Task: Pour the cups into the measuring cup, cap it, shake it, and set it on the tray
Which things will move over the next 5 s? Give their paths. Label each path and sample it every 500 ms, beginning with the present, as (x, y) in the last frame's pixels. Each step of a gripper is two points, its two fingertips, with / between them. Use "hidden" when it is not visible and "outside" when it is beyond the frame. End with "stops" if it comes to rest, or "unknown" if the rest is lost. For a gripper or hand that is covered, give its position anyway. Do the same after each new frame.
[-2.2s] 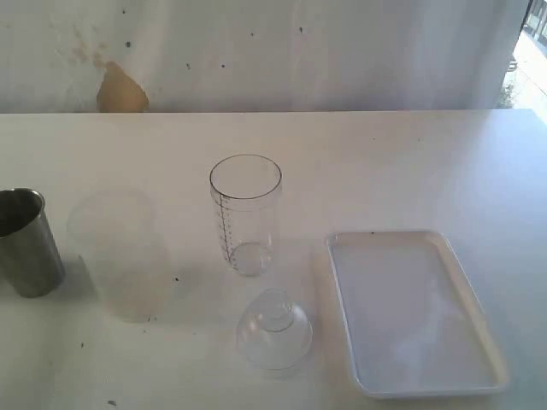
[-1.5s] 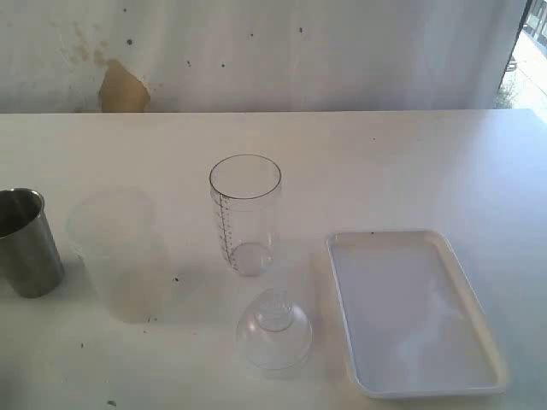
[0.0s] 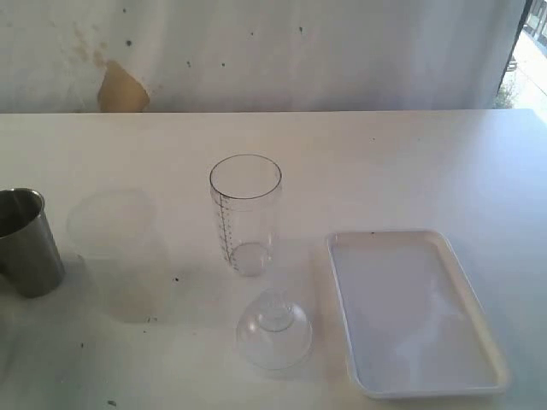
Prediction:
brown wooden cup: hidden hidden hidden hidden hidden hidden hidden hidden (17, 34) (109, 40) (149, 44)
brown blocks and gold coins: hidden hidden hidden hidden hidden hidden hidden hidden hidden (98, 27) (144, 37)
robot's left gripper: outside outside outside outside outside outside outside outside outside/(21, 64) (97, 44)/(152, 68) (144, 54)/(186, 95)

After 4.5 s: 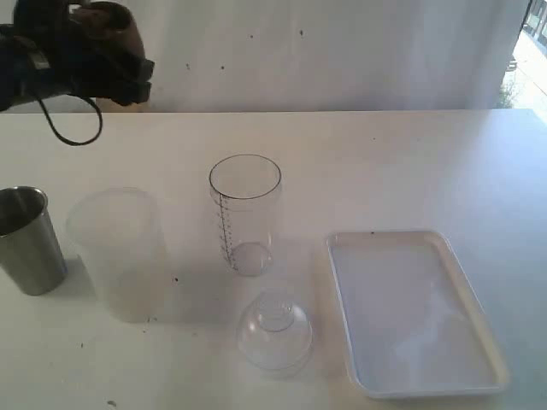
brown wooden cup: (109, 40) (149, 44) (182, 58) (199, 77) (208, 96) (217, 102) (225, 105) (233, 107) (236, 111) (237, 114) (239, 117)
brown blocks and gold coins: (98, 27) (144, 37) (179, 55) (197, 77) (209, 98) (218, 107) (227, 113) (237, 118) (240, 141) (244, 201) (246, 222)
robot's left gripper: (97, 44)/(152, 68) (144, 54)/(186, 95) (185, 45)/(213, 101) (209, 44)/(232, 106) (216, 75)/(233, 133) (224, 58)/(244, 117) (239, 66)/(250, 126) (246, 73)/(248, 134) (253, 75)/(241, 131) (257, 78)/(238, 128) (264, 81)/(240, 124)

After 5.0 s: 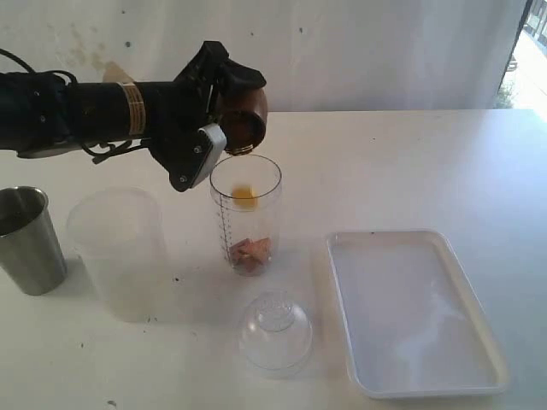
brown wooden cup: (239, 117) (244, 118) (245, 117) (250, 116) (251, 115) (246, 116) (246, 117) (247, 117) (250, 114) (250, 98) (245, 64)
brown blocks and gold coins: (246, 222) (247, 228) (247, 229) (250, 250) stops
robot's left gripper: (264, 81)/(240, 124) (271, 84)/(244, 123) (276, 84)/(247, 119) (282, 82)/(254, 115) (284, 80)/(257, 114) (277, 84)/(249, 118) (278, 87)/(248, 116) (283, 91)/(250, 109) (283, 89)/(252, 109) (279, 63)/(267, 123) (277, 57)/(275, 124)

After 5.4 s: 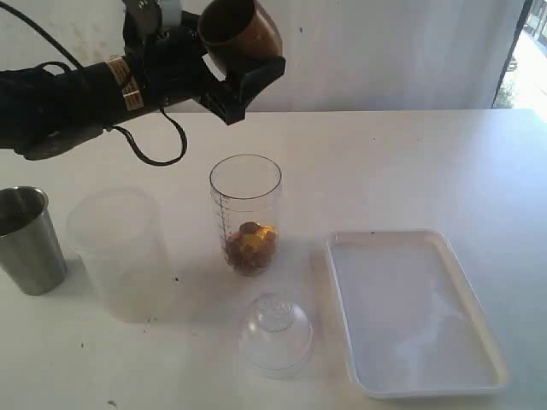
brown wooden cup: (241, 37) (132, 34) (23, 31) hidden (98, 87) (269, 26) (181, 75) (85, 260) (85, 320) (97, 363) (97, 364)
robot's left gripper: (249, 29)/(286, 64) (186, 24)/(232, 35) (26, 34)/(82, 35) outside/(9, 112) (103, 91)/(136, 99) (284, 32)/(317, 51) (264, 56)/(304, 83) (93, 290)/(137, 336) (58, 299)/(109, 343) (111, 335)/(148, 392) (118, 335)/(154, 390)

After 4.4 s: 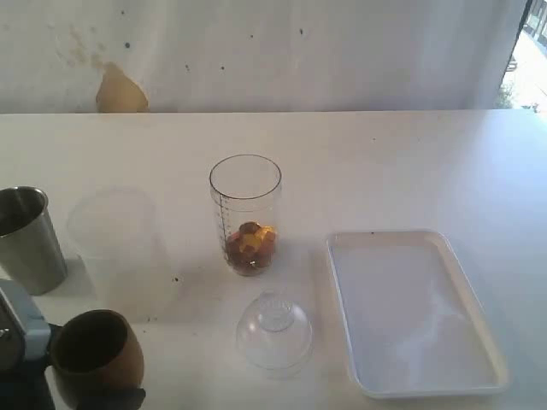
brown wooden cup: (97, 362) (97, 364) (94, 367) (121, 355) (134, 354) (131, 355) stops
robot's left gripper: (102, 340)/(141, 395) (119, 334)/(154, 390) (107, 321)/(160, 386) (112, 315)/(165, 379) (106, 306)/(161, 369) (67, 285)/(136, 328) outside/(69, 249) outside/(14, 271) outside/(45, 267) outside/(67, 242) outside/(60, 242)

